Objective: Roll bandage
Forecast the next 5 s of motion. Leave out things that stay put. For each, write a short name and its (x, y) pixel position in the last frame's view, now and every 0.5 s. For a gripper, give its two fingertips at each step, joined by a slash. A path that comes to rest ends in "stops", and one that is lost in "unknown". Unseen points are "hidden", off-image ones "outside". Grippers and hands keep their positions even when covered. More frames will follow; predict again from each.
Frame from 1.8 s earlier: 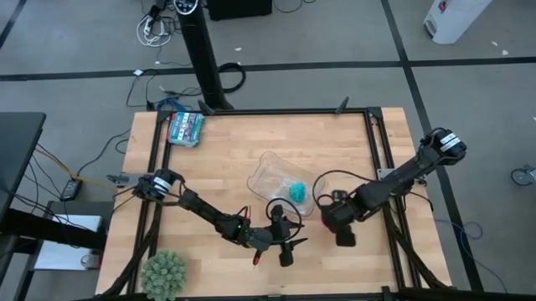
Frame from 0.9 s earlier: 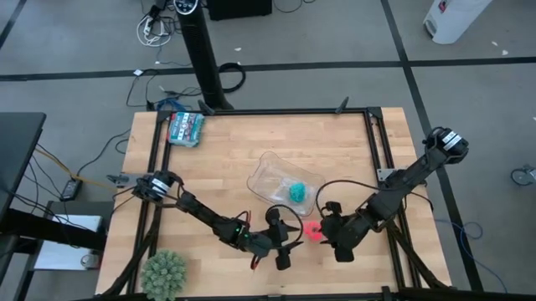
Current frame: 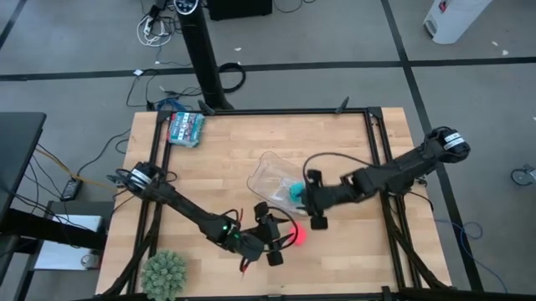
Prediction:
clear bag with teal bandage: (292, 188) (292, 188) (292, 188) (294, 187) (296, 185) (299, 188) (304, 194) (304, 203) (299, 206) (290, 200) (280, 193)
robot's left gripper: (290, 220)/(293, 233) (274, 223)/(280, 235) (261, 228)/(267, 240) (257, 232)/(263, 243) (257, 231)/(263, 243) (259, 227)/(266, 238) (267, 218)/(274, 229) (271, 210)/(275, 219) (272, 210)/(275, 217) (264, 212)/(273, 223) (259, 211)/(268, 222)
robot's right gripper: (297, 207)/(297, 197) (290, 193)/(289, 185) (281, 191)/(279, 182) (284, 189)/(280, 181) (283, 183)/(282, 182) (287, 171)/(287, 171) (301, 177)/(301, 177) (296, 194)/(296, 194) (293, 199)/(293, 199) (280, 192)/(280, 192) (281, 180)/(281, 180)

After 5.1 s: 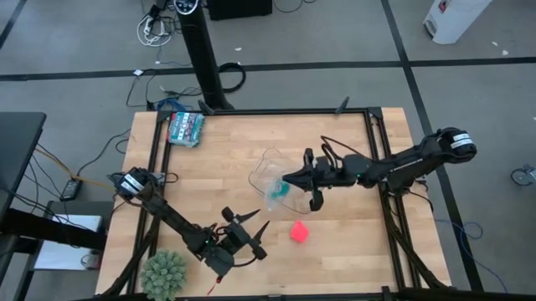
clear bag with teal bandage: (278, 191) (278, 196) (281, 197) (284, 203) (285, 215) (288, 224) (290, 231) (289, 231) (287, 232) (296, 232) (295, 228)
robot's left gripper: (260, 210)/(269, 221) (266, 204)/(276, 214) (268, 202)/(277, 211) (281, 209)/(281, 209) (282, 225)/(282, 226) (279, 236)/(279, 236) (282, 235)/(282, 236) (283, 233)/(283, 233) (280, 227)/(280, 232) (271, 230)/(272, 238) (260, 222)/(263, 229)
robot's right gripper: (283, 179)/(283, 179) (285, 181)/(285, 181) (287, 188)/(287, 188) (288, 198)/(288, 195) (302, 214)/(303, 205) (315, 230)/(315, 220) (305, 227)/(304, 215) (300, 218)/(299, 216) (308, 228)/(308, 228) (317, 230)/(317, 230) (312, 221)/(312, 221)

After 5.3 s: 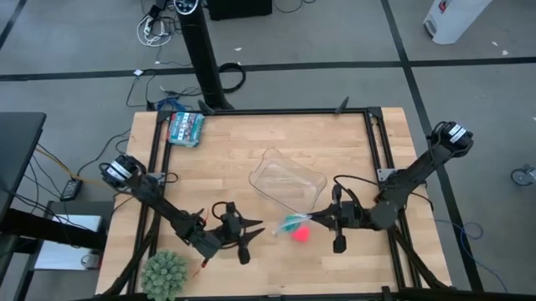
clear bag with teal bandage: (291, 223) (288, 221) (289, 219) (289, 216) (288, 215) (286, 216) (286, 221) (290, 226) (297, 232) (303, 238) (305, 237)
robot's left gripper: (263, 222)/(265, 229) (271, 222)/(273, 229) (275, 225)/(277, 232) (275, 225)/(277, 231) (272, 214)/(274, 220) (269, 209)/(272, 214) (271, 214)/(271, 214) (269, 228)/(269, 228) (282, 237)/(282, 237) (291, 230)/(291, 231) (295, 224)/(295, 224)
robot's right gripper: (307, 216)/(307, 216) (303, 213)/(303, 213) (302, 210)/(302, 210) (301, 209)/(301, 209) (301, 210)/(301, 210) (301, 218)/(301, 218) (305, 234)/(305, 233) (315, 221)/(314, 214) (325, 212)/(325, 204) (309, 220)/(308, 213) (295, 223)/(294, 217)

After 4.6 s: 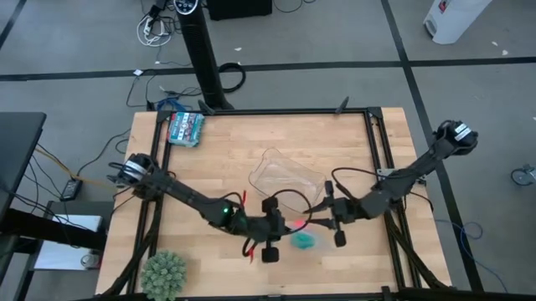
clear bag with teal bandage: (305, 239) (305, 237) (305, 235) (306, 233) (306, 231) (309, 230) (313, 228) (315, 233) (312, 235) (291, 227) (271, 218)
robot's left gripper: (293, 231)/(293, 231) (295, 222)/(295, 222) (294, 226)/(294, 226) (296, 224)/(296, 225) (295, 224)/(295, 225) (292, 226)/(292, 227) (292, 228)/(292, 228) (300, 226)/(301, 227) (287, 237)/(287, 238) (263, 215)/(264, 216) (247, 211)/(247, 213)
robot's right gripper: (305, 221)/(304, 213) (294, 224)/(293, 218) (293, 226)/(292, 219) (294, 224)/(293, 219) (294, 222)/(294, 222) (307, 218)/(307, 218) (318, 219)/(318, 219) (318, 225)/(318, 225) (322, 226)/(322, 226) (297, 225)/(297, 225) (270, 212)/(270, 212)

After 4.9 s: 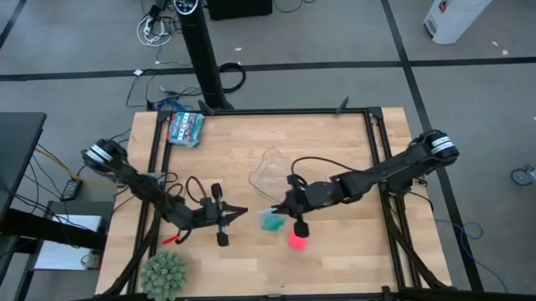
clear bag with teal bandage: (272, 219) (267, 215) (262, 211) (260, 215) (261, 218) (262, 219) stops
robot's right gripper: (273, 213)/(273, 213) (266, 208)/(266, 208) (262, 207)/(262, 207) (259, 205)/(259, 205) (259, 210)/(259, 210) (258, 209)/(258, 209) (262, 211)/(262, 211) (261, 212)/(261, 212) (262, 215)/(261, 215) (264, 215)/(262, 209) (265, 216)/(263, 209)

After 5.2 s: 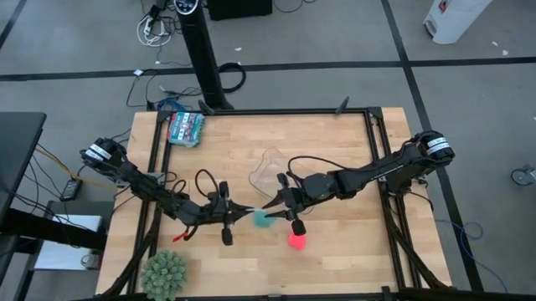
clear bag with teal bandage: (265, 217) (265, 214) (260, 214) (263, 212) (266, 215) (266, 218) (264, 221) (262, 224) (261, 227) (261, 230) (259, 232)
robot's left gripper: (254, 210)/(254, 210) (254, 208)/(254, 208) (254, 209)/(254, 209) (254, 210)/(254, 210) (253, 215)/(253, 215) (252, 217)/(252, 217) (250, 216)/(250, 216) (252, 224)/(252, 224) (247, 229)/(247, 229) stops
robot's right gripper: (265, 216)/(263, 209) (263, 210)/(262, 204) (265, 203)/(265, 203) (284, 203)/(284, 203) (293, 209)/(292, 205) (299, 221)/(297, 209) (307, 237)/(306, 224) (300, 254)/(298, 241) (298, 262)/(296, 250) (295, 258)/(294, 245) (300, 248)/(302, 233)

